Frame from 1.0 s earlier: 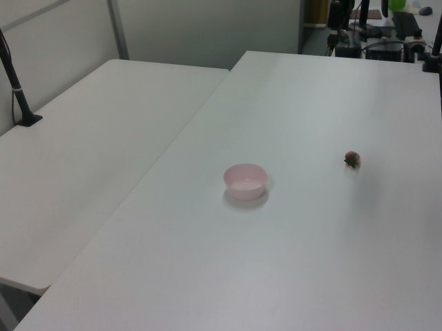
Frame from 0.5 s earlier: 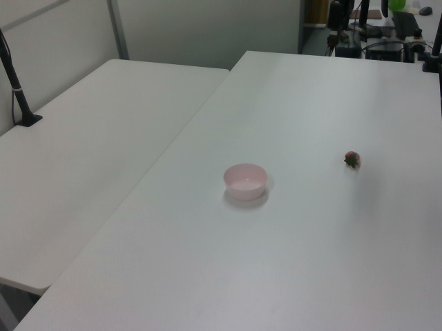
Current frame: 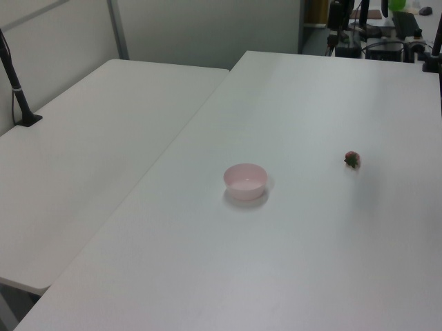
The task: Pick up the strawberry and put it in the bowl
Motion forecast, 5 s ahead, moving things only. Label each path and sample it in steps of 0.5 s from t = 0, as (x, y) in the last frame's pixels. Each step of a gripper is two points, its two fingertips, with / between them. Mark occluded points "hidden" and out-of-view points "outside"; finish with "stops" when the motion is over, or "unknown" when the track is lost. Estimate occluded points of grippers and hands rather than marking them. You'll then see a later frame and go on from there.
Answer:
gripper: (343, 31)/(334, 44) (343, 31)/(334, 44) (343, 31)/(334, 44) (343, 31)/(334, 45) (344, 35)/(335, 49) (343, 39)/(340, 53) (361, 74)/(351, 89) (379, 109)/(352, 121) (363, 146)/(335, 154) (361, 156)/(340, 162) (356, 158)/(344, 161)

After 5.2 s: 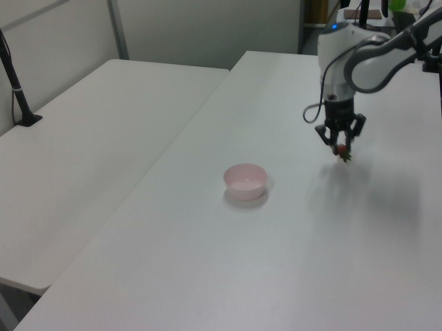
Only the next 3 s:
red strawberry: (343, 152) (297, 125) (263, 141) (250, 160) (248, 175) (247, 183) (246, 187)
gripper: (348, 151)/(337, 155) (299, 118)/(288, 120) (261, 142)/(251, 145) (250, 158)/(240, 161) (253, 168)/(236, 176) (262, 127)/(236, 135) (315, 61)/(291, 72)

